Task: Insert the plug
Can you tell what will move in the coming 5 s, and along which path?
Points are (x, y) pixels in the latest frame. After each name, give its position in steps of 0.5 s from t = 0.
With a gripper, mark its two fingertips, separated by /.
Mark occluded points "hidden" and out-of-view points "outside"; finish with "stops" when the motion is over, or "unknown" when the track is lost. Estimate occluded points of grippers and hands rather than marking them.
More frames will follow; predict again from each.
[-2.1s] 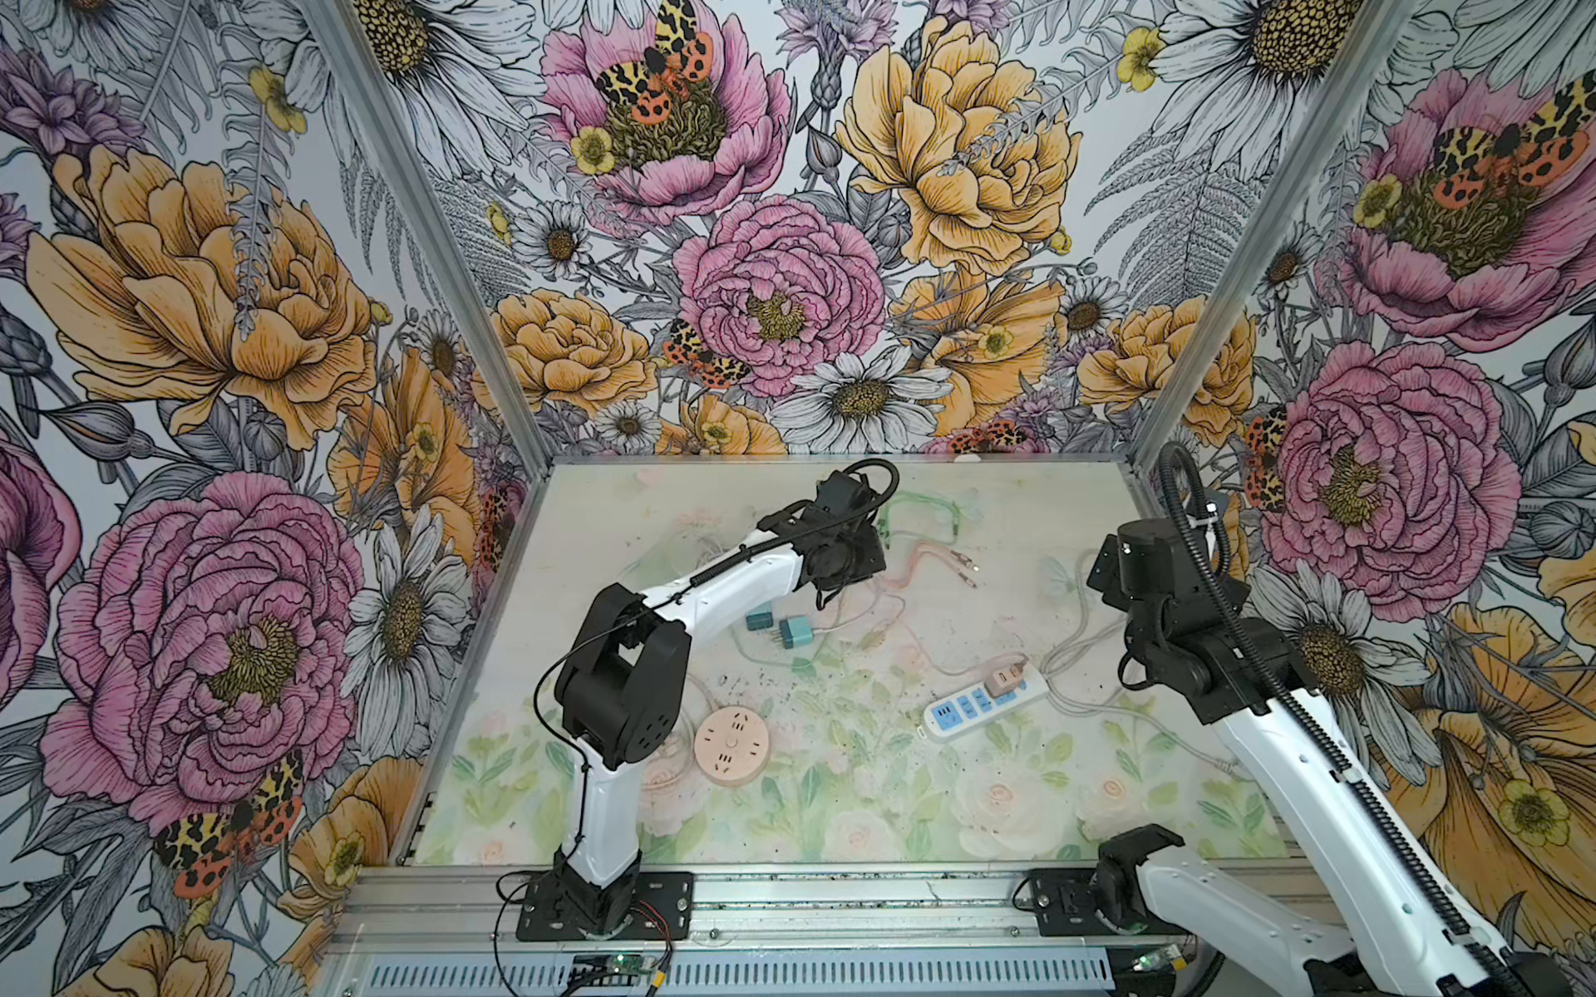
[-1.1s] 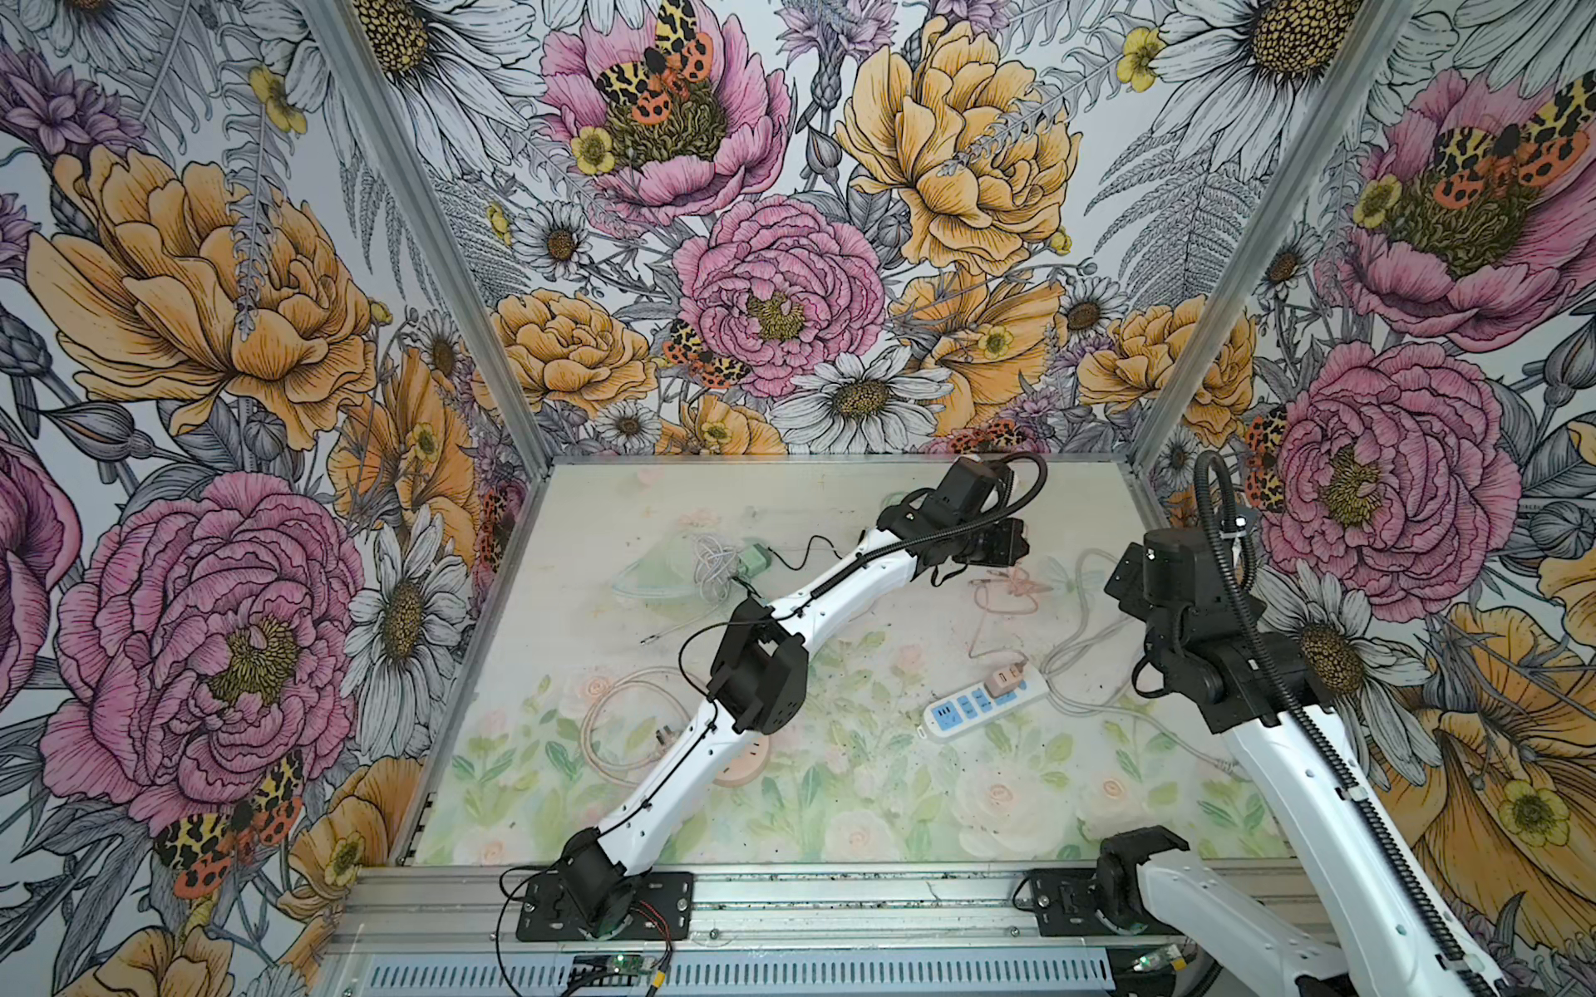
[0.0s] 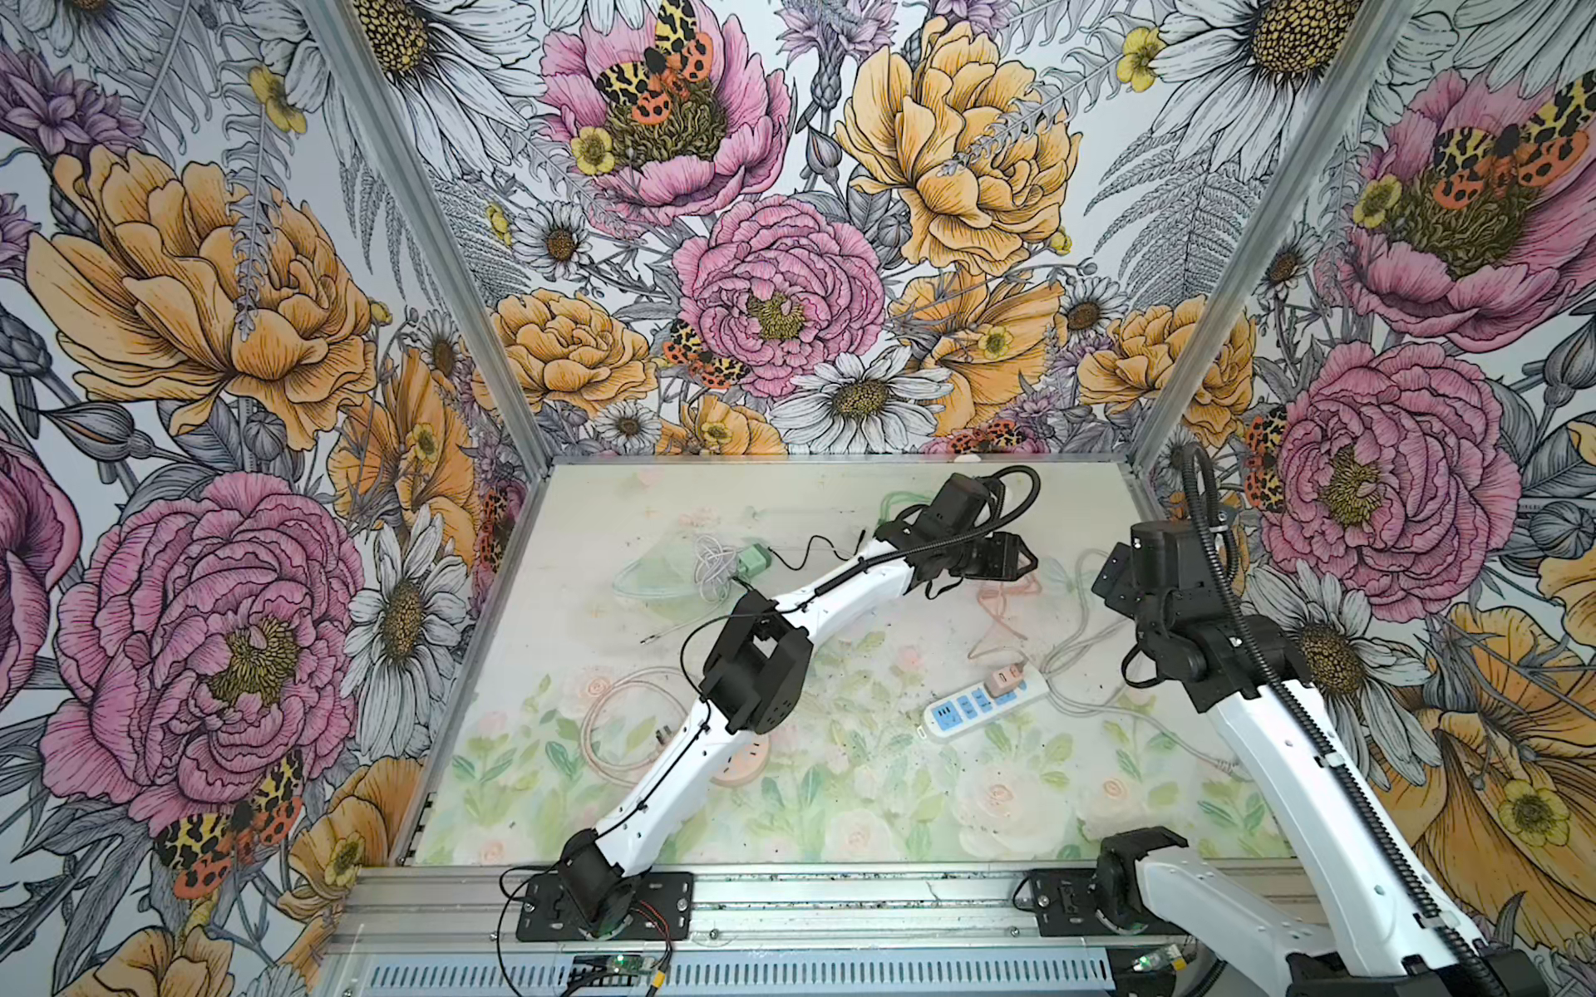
pink charging cable: (1002, 608) (998, 602) (995, 605) (995, 614) (995, 624) (1014, 627) (1028, 626) (1035, 622) (1040, 614) (1047, 598) (1050, 596)
left gripper: (1037, 558)/(1022, 576) (980, 554)/(972, 571) (897, 562)/(887, 582) (827, 576)/(817, 598) (808, 580)/(798, 603) (792, 582)/(780, 603) (780, 577)/(766, 595) (775, 564)/(758, 578) (776, 566)/(758, 579) (783, 571)/(763, 584) (788, 578)/(768, 588)
right gripper: (1095, 588)/(1110, 558) (1082, 590)/(1096, 561) (1021, 593)/(1034, 565) (967, 604)/(977, 579) (959, 610)/(973, 592) (996, 600)/(1011, 589) (1023, 593)/(1037, 581) (1028, 591)/(1041, 571) (1043, 600)/(1055, 578) (1081, 632)/(1094, 619) (1096, 657)/(1111, 665)

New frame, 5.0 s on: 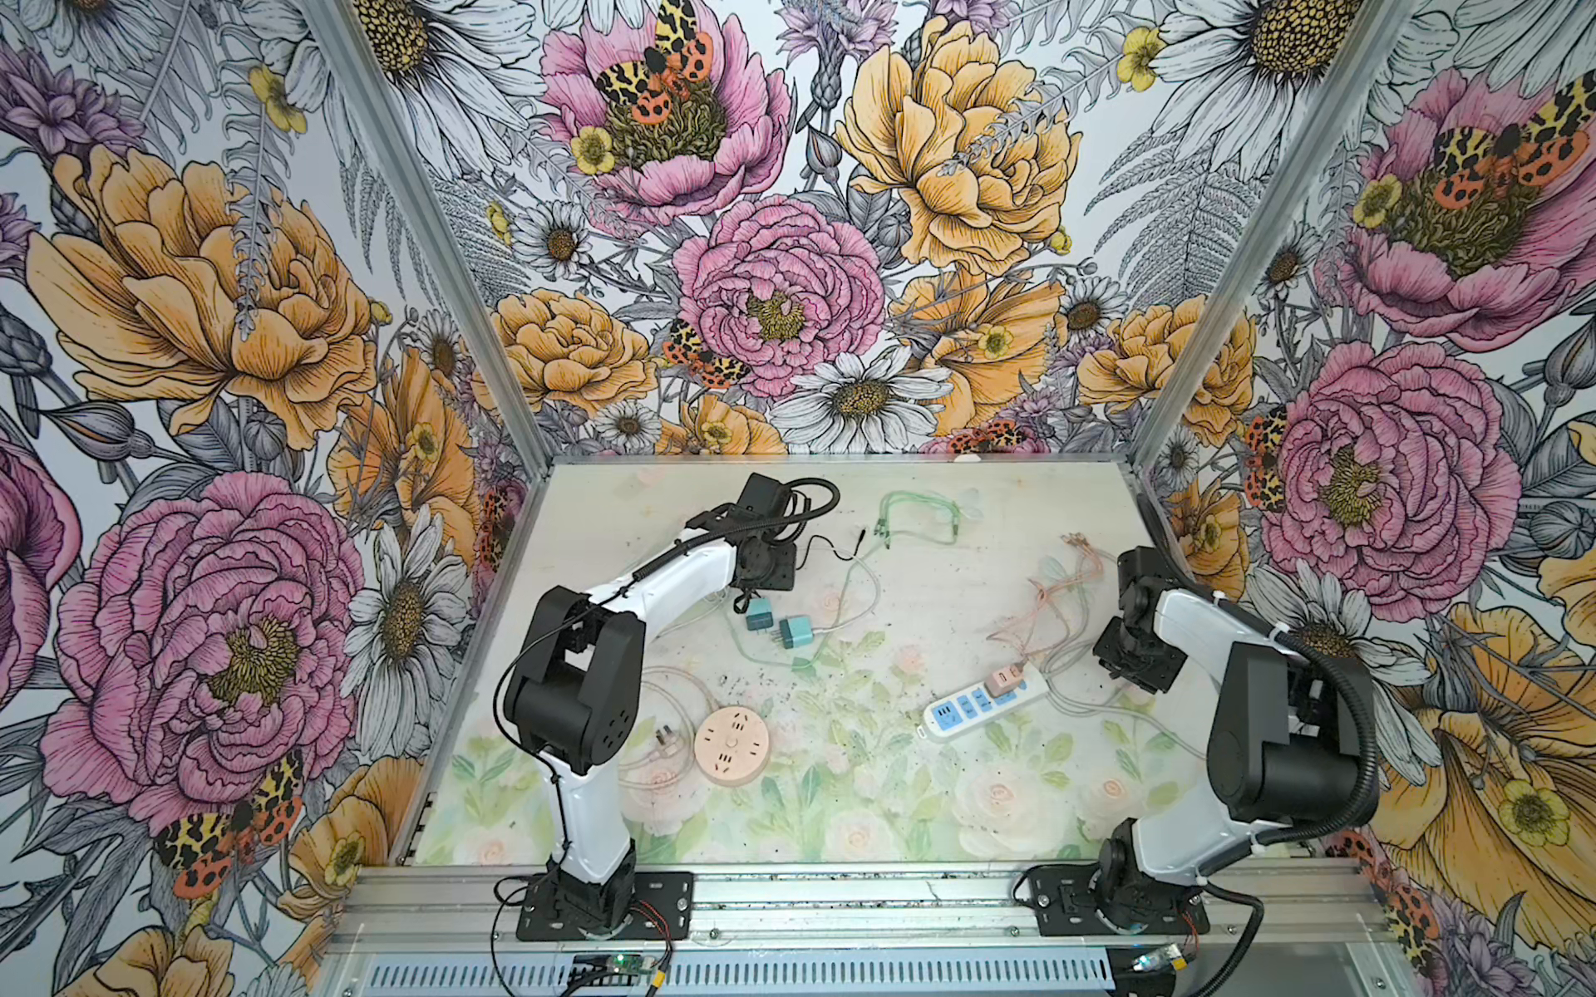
pink charger plug: (1005, 675) (1000, 675) (978, 673) stops
left gripper: (788, 578)/(768, 588) (785, 578)/(765, 590) (781, 581)/(761, 591) (781, 581)/(761, 591) (786, 583)/(763, 591) (768, 580)/(745, 584) (763, 565)/(743, 571) (767, 544)/(751, 554) (771, 522)/(760, 538) (770, 529)/(766, 547) (766, 554)/(771, 574)
right gripper: (1097, 658)/(1112, 665) (1082, 650)/(1095, 659) (1055, 643)/(1067, 653) (1062, 636)/(1075, 646) (1072, 593)/(1087, 578) (1067, 593)/(1080, 576) (1061, 594)/(1074, 576) (1055, 595)/(1069, 576) (1050, 595)/(1064, 576) (1007, 612)/(1013, 586) (941, 640)/(930, 605)

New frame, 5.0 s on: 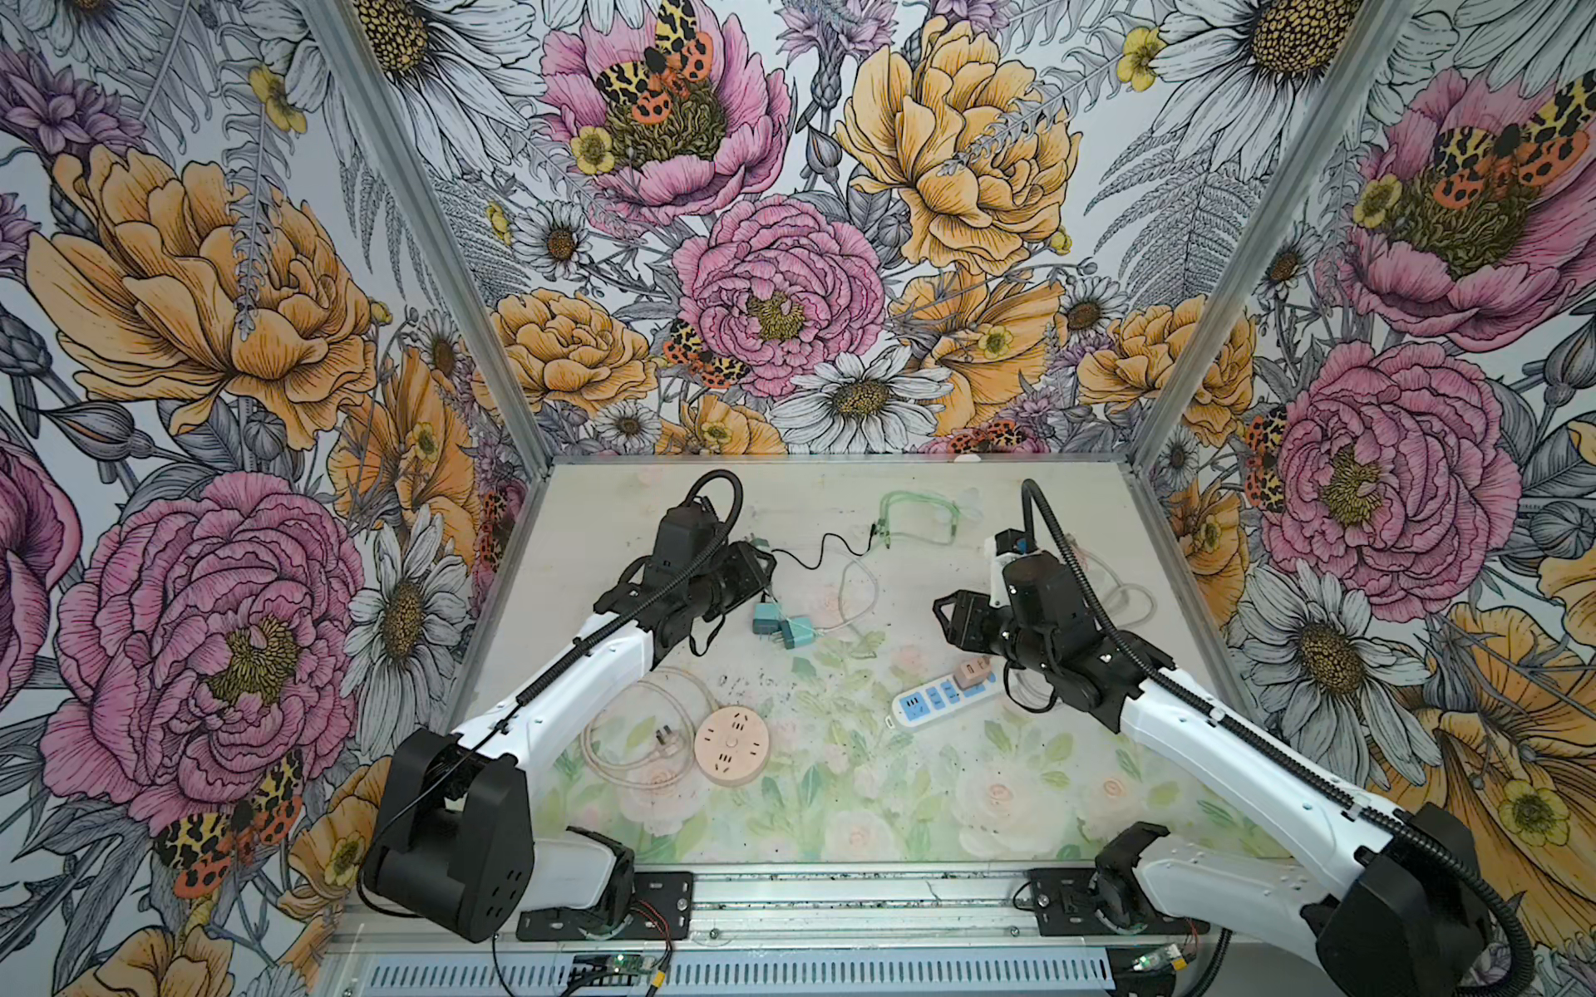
light green charger plug: (758, 553) (766, 562) (772, 571) (776, 581) (780, 590) (789, 594) (798, 597) (807, 592) (816, 584) (825, 576) (844, 597)
left gripper: (766, 553)/(771, 573) (775, 561)/(777, 582) (783, 568)/(782, 591) (789, 573)/(785, 598) (795, 578)/(788, 605) (804, 580)/(795, 609) (813, 583)/(803, 612) (795, 580)/(785, 612) (768, 576)/(756, 612) (740, 571)/(728, 611) (787, 594)/(778, 627)
right gripper: (945, 638)/(935, 603) (884, 665)/(865, 624) (838, 680)/(814, 635) (823, 670)/(801, 624) (809, 661)/(789, 614) (810, 655)/(794, 610) (812, 650)/(801, 607) (816, 634)/(813, 598) (821, 616)/(828, 587) (825, 597)/(842, 576) (845, 617)/(856, 595)

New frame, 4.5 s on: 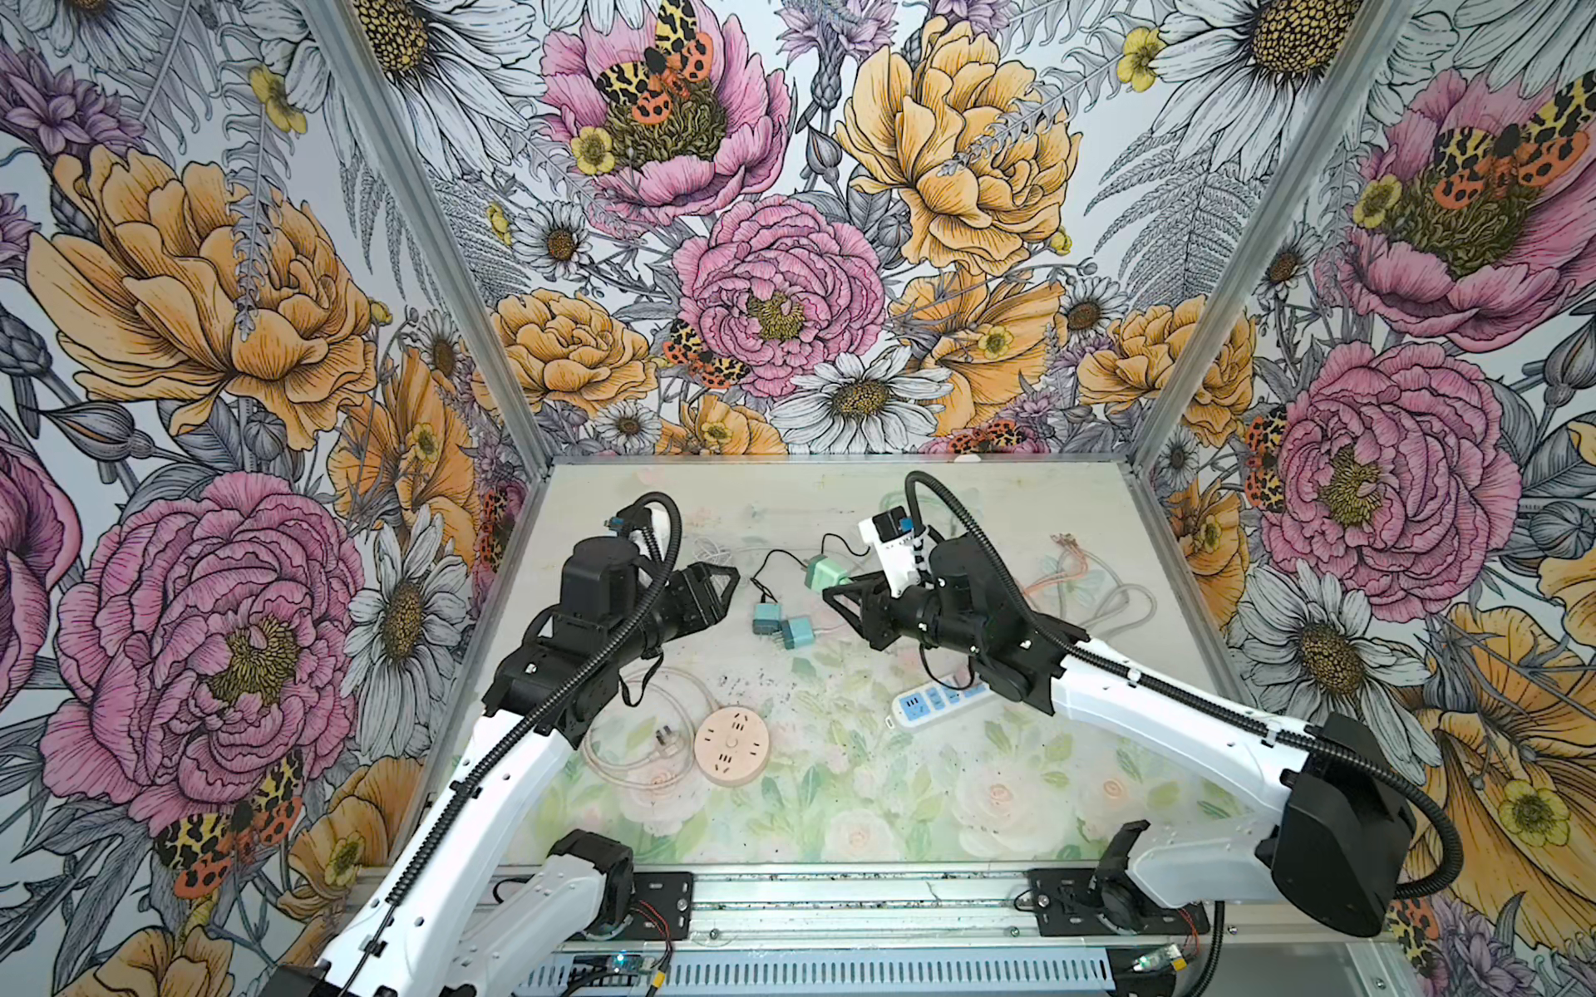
light green charger plug: (825, 576) (845, 599) (865, 621) hidden hidden hidden hidden hidden hidden hidden (884, 572)
left gripper: (738, 571)/(726, 611) (790, 596)/(782, 628) (842, 621)/(838, 646) (888, 636)/(883, 658) (886, 630)/(881, 654) (877, 625)/(872, 651) (868, 623)/(863, 651) (866, 630)/(859, 658) (861, 648)/(850, 676) (856, 665)/(841, 694) (866, 660)/(850, 688)
right gripper: (825, 596)/(843, 576) (846, 619)/(857, 597) (867, 641)/(872, 617) (878, 653)/(878, 628) (881, 651)/(881, 626) (875, 646)/(875, 620) (867, 644)/(867, 617) (868, 637)/(869, 610) (873, 614)/(879, 590) (879, 592)/(889, 570) (885, 585)/(898, 565)

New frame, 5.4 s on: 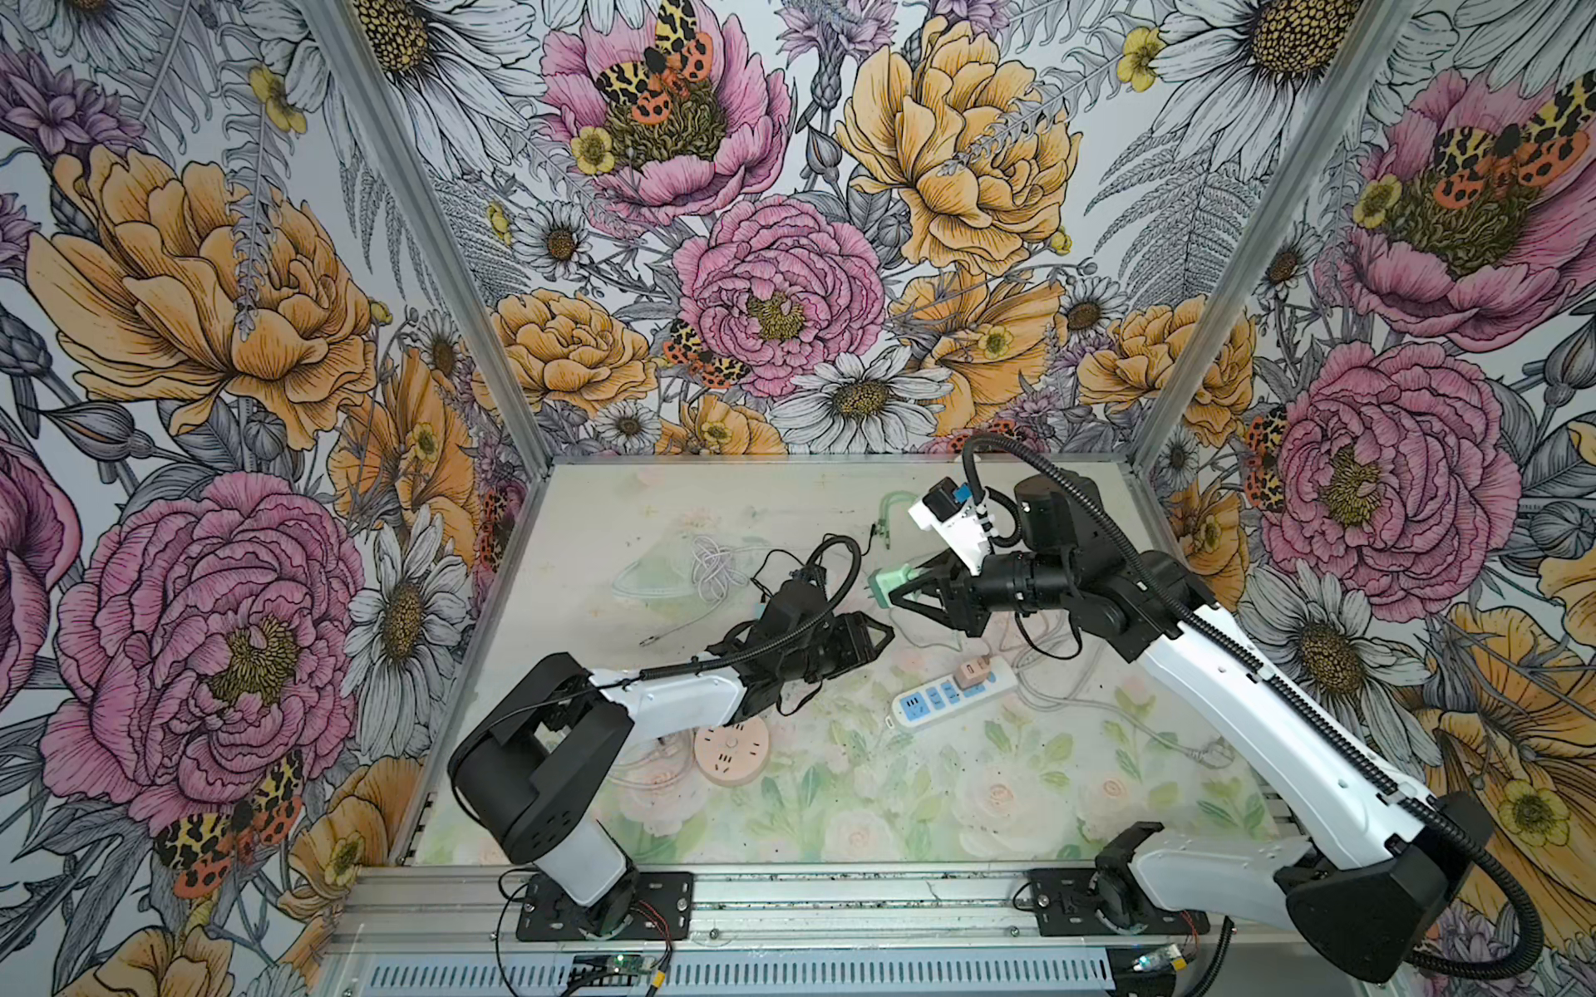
light green charger plug: (890, 586) (890, 604) (892, 623) (900, 645) (908, 667) (913, 675) (917, 677) hidden hidden hidden hidden
left gripper: (893, 628)/(878, 653) (905, 634)/(889, 657) (912, 631)/(896, 653) (898, 598)/(884, 617) (884, 565)/(873, 580) (875, 554)/(866, 569) (867, 551)/(859, 566) stops
right gripper: (890, 598)/(903, 578) (890, 619)/(903, 598) (892, 640)/(904, 618) (901, 662)/(912, 641) (910, 685)/(920, 664) (914, 690)/(925, 673) (917, 690)/(929, 677) (919, 697)/(930, 683) (920, 705)/(930, 690) (919, 709)/(929, 694) (907, 715)/(917, 700)

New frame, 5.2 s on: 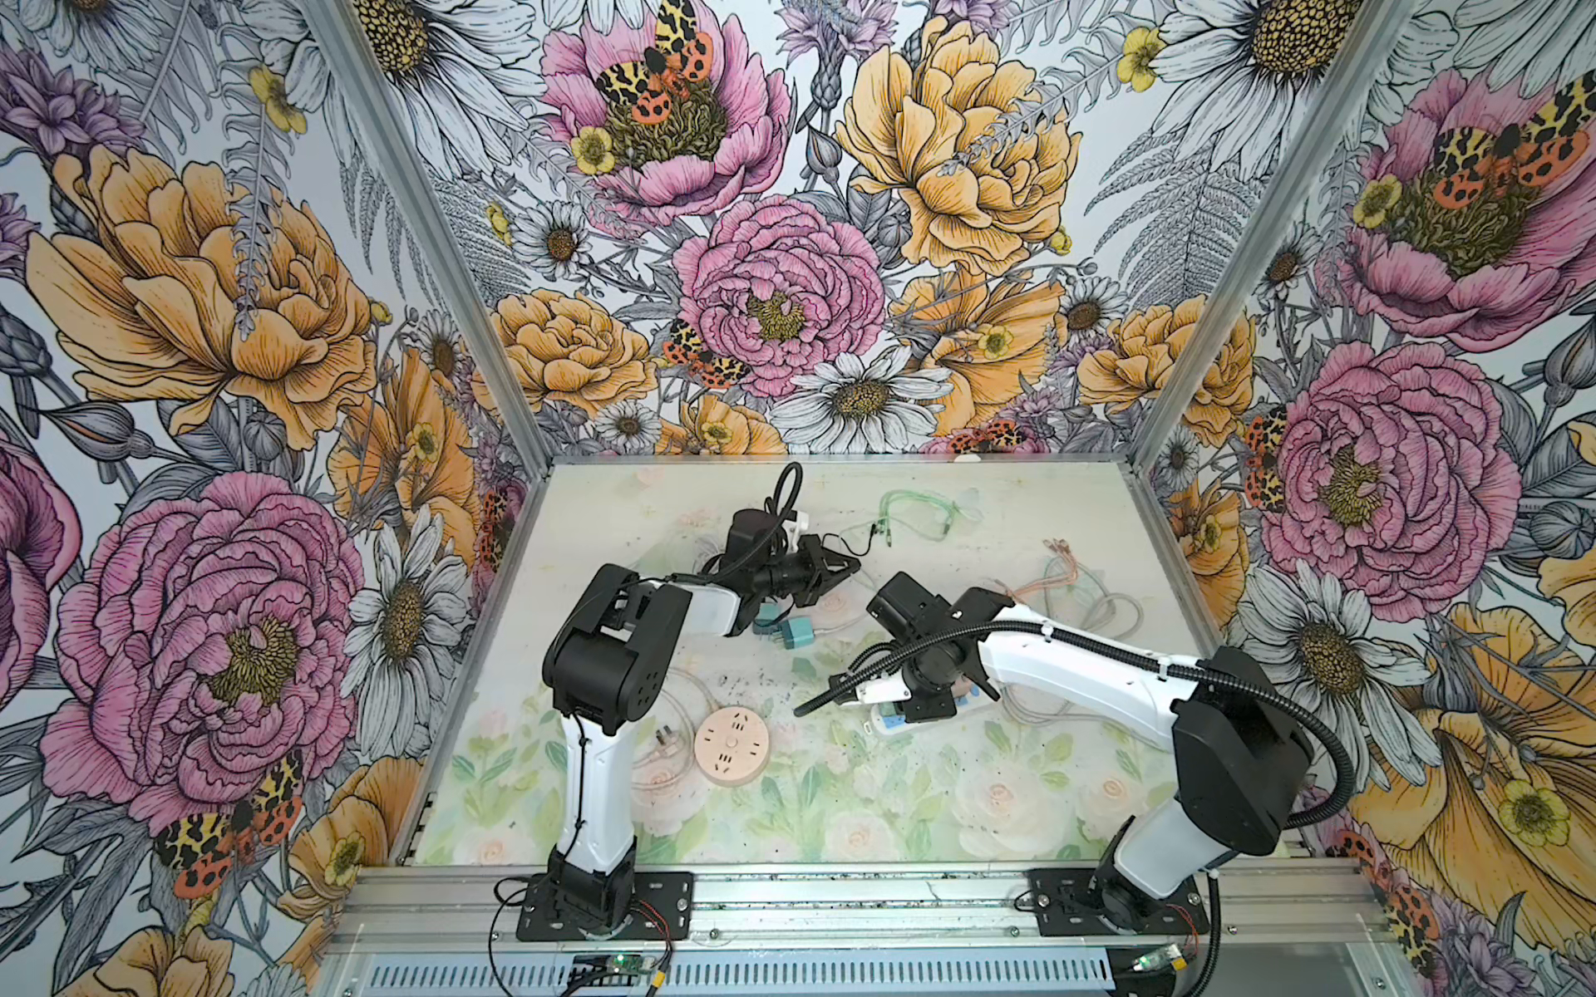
left gripper: (860, 561)/(853, 573) (855, 562)/(848, 574) (856, 559)/(849, 572) (858, 556)/(850, 569) (860, 560)/(853, 573) (858, 565)/(851, 578) (855, 590)/(843, 603) (850, 621)/(833, 633) (865, 675)/(845, 700) (870, 710)/(850, 733) (890, 715)/(868, 738)
right gripper: (900, 718)/(910, 703) (886, 725)/(896, 708) (885, 724)/(894, 706) (885, 723)/(893, 703) (888, 723)/(895, 701) (901, 729)/(904, 703) (938, 725)/(925, 687) (982, 718)/(950, 668) (1025, 646)/(1020, 578) (1022, 598)/(1025, 546) (1028, 598)/(1022, 558)

